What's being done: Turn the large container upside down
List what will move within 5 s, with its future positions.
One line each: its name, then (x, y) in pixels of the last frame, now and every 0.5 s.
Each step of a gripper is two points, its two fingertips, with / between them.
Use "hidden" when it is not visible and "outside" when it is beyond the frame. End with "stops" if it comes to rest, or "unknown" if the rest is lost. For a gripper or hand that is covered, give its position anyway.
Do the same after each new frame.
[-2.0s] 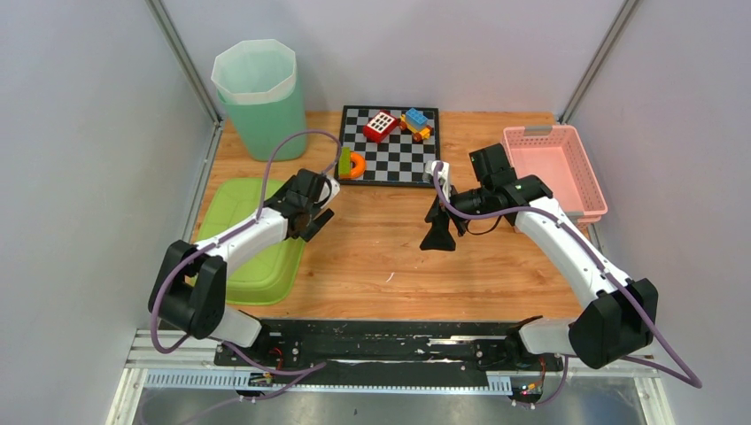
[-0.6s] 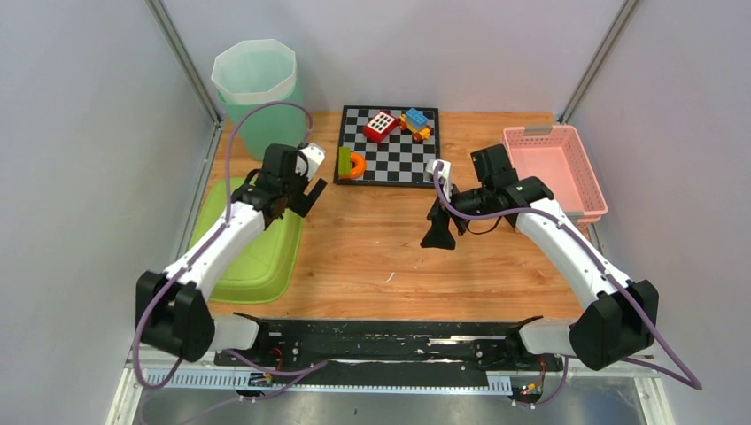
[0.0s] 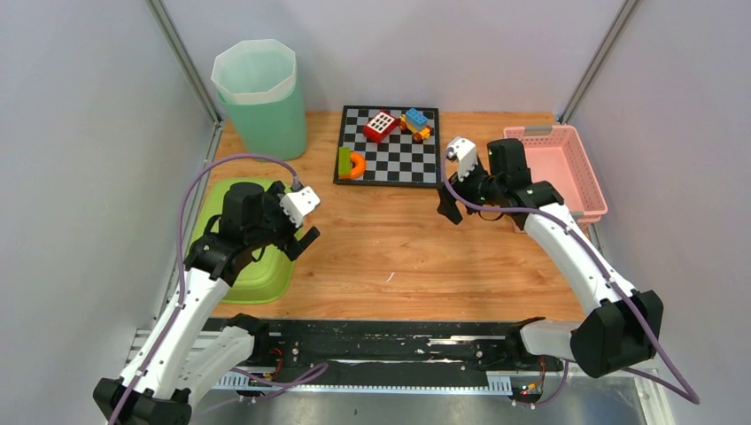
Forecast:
pink perforated basket 1: (552, 175) (552, 175) (552, 175) (552, 175) (550, 175) (548, 173) (547, 167) (541, 153) (501, 144) (433, 180) (409, 215)
pink perforated basket 2: (550, 180) (550, 180) (550, 180) (550, 180) (549, 180) (547, 179) (540, 180) (534, 182) stops
robot's left gripper: (289, 206)/(312, 236) (297, 217)/(317, 248) (299, 220)/(318, 252) (300, 221)/(318, 253) (300, 221)/(318, 253) (300, 221)/(319, 253) (301, 222)/(319, 254) (301, 222)/(319, 254) (301, 222)/(319, 255) (302, 223)/(319, 256) (297, 213)/(315, 248)
robot's right gripper: (439, 209)/(459, 189) (496, 172)/(526, 165) (506, 180)/(529, 178) (510, 185)/(517, 184) (513, 185)/(514, 184) (516, 179)/(516, 179) (523, 166)/(523, 166) (522, 159)/(523, 159) (499, 148)/(499, 148) (438, 189)/(438, 189) (424, 221)/(424, 221)

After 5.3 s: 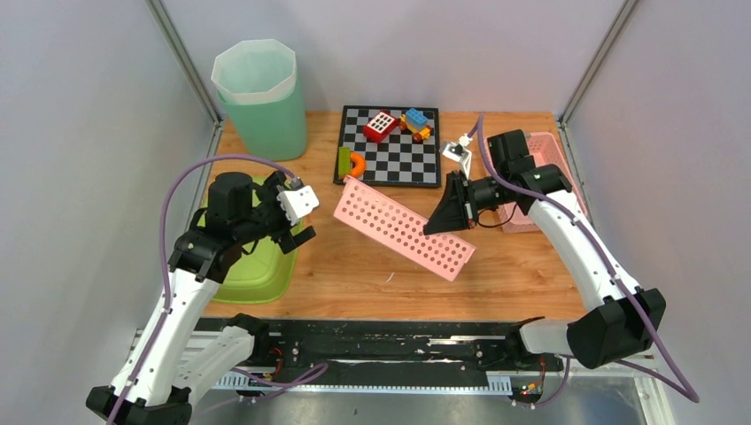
pink perforated basket 1: (405, 228) (405, 256) (406, 278) (405, 276) (405, 275) (406, 267) (408, 259) (405, 241) (408, 232) (409, 235) (405, 256)
robot's left gripper: (292, 192)/(311, 228) (310, 181)/(320, 219) (333, 211)/(329, 251) (334, 215)/(332, 246) (339, 221)/(336, 247) (342, 243)/(341, 249) (346, 235)/(346, 240) (349, 238)/(350, 241) (352, 238)/(354, 241) (355, 238)/(356, 241) (350, 245)/(352, 247)
robot's right gripper: (423, 231)/(423, 230) (427, 267)/(427, 266) (427, 274)/(427, 274) (427, 273)/(426, 272) (426, 273)/(426, 272) (426, 271)/(424, 269) (433, 251)/(430, 239) (445, 237)/(451, 216) (448, 232)/(459, 211) (448, 221)/(461, 199) (447, 222)/(461, 201)

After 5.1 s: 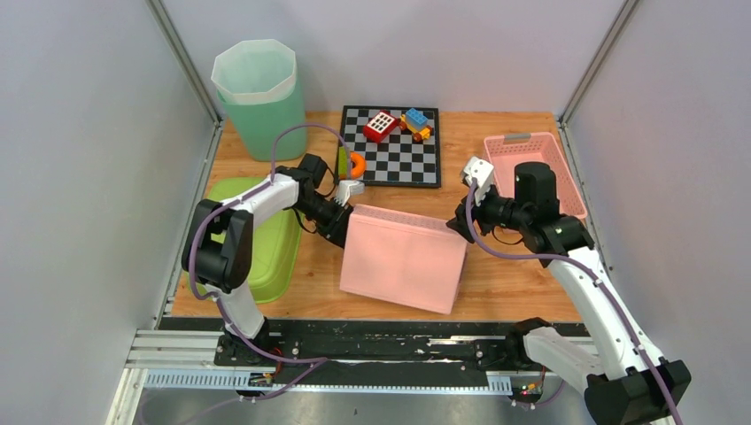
pink perforated basket 1: (405, 258) (396, 271) (398, 267) (398, 267) (398, 267) (398, 266) (407, 260) (413, 254) (417, 249) (422, 244) (439, 244)
pink perforated basket 2: (534, 182) (534, 182) (534, 182) (534, 182) (534, 182) (534, 182) (532, 182) (537, 163) (554, 142) (570, 119) (572, 101)
robot's left gripper: (348, 246)/(350, 248) (337, 246)/(343, 250) (333, 235)/(344, 244) (325, 202)/(342, 229) (341, 238)/(340, 276) (356, 249)/(350, 285) (365, 245)/(359, 280) (382, 239)/(375, 274) (379, 238)/(374, 274) (352, 241)/(356, 275) (376, 242)/(383, 271)
robot's right gripper: (447, 222)/(461, 202) (448, 221)/(462, 201) (450, 219)/(465, 199) (467, 205)/(490, 188) (496, 192)/(521, 183) (494, 206)/(514, 200) (499, 216)/(502, 216) (514, 197)/(514, 197) (525, 185)/(525, 185) (537, 166)/(537, 166) (533, 166)/(534, 166)

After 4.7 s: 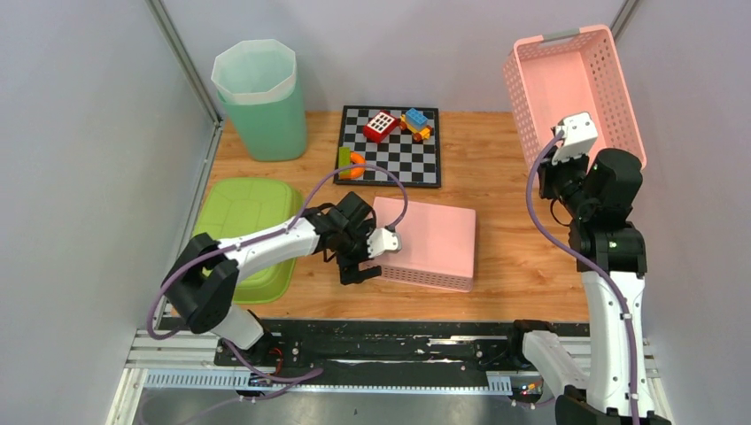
pink perforated basket 1: (422, 244) (449, 244) (467, 245) (484, 245) (485, 245) (485, 245) (485, 245) (485, 245) (490, 240) (500, 230) (509, 213)
pink perforated basket 2: (574, 102) (570, 101) (519, 117) (467, 134) (365, 192) (359, 223) (358, 227) stops
robot's left gripper: (358, 249)/(362, 281) (396, 240)/(405, 267) (426, 224)/(437, 249) (320, 154)/(345, 180) (227, 169)/(262, 177) (236, 173)/(269, 183) (241, 175)/(272, 185) stops
robot's right gripper: (538, 161)/(539, 161) (538, 163)/(538, 162) (534, 165)/(535, 165) (472, 185)/(472, 185) (396, 232)/(396, 232) (388, 256)/(388, 256) (387, 271)/(388, 256) (426, 268)/(427, 237) (461, 281)/(461, 250) (481, 264)/(484, 242) (499, 240)/(503, 222)

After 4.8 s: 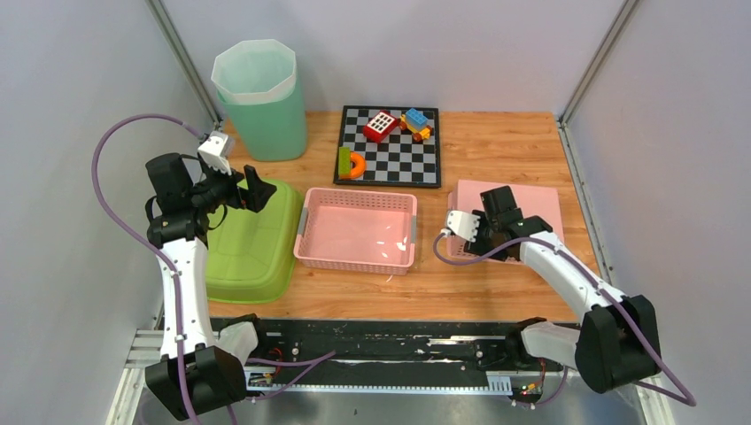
pink perforated basket 1: (507, 223) (513, 194) (515, 164) (515, 147) (514, 139) (512, 133) stops
robot's right gripper: (493, 250)/(497, 230) (498, 219)/(500, 202) (504, 188)/(504, 173) (506, 169)/(505, 154) (504, 158)/(503, 143) (503, 155)/(502, 140) (505, 161)/(503, 139) (471, 194)/(467, 169) (429, 243)/(422, 217) (432, 251)/(419, 232) (418, 244)/(407, 230)

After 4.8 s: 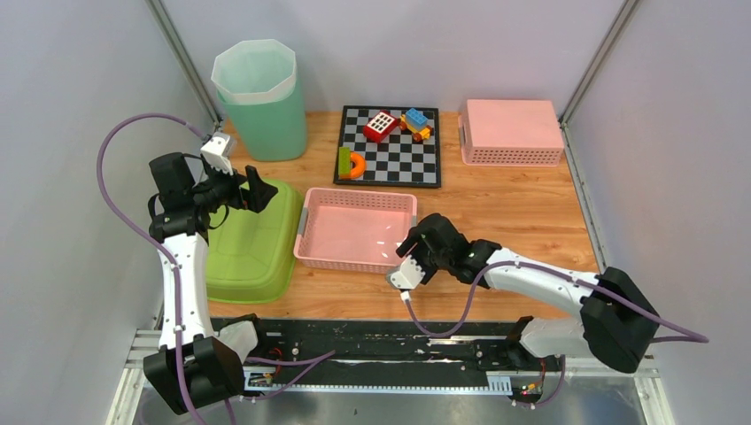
pink perforated basket 2: (356, 230) (358, 224) (361, 218) (367, 227) (369, 238) (365, 253) (362, 265) (368, 254) (374, 243) (385, 235) (389, 238)
robot's right gripper: (423, 246)/(410, 230) (413, 241)/(404, 230) (408, 239)/(406, 236) (419, 247)/(417, 243) (422, 254)/(419, 250) (419, 267)/(417, 263) (419, 280)/(417, 276) (420, 276)/(418, 272) (425, 254)/(424, 251) (428, 248)/(426, 245) (414, 264)/(413, 261)

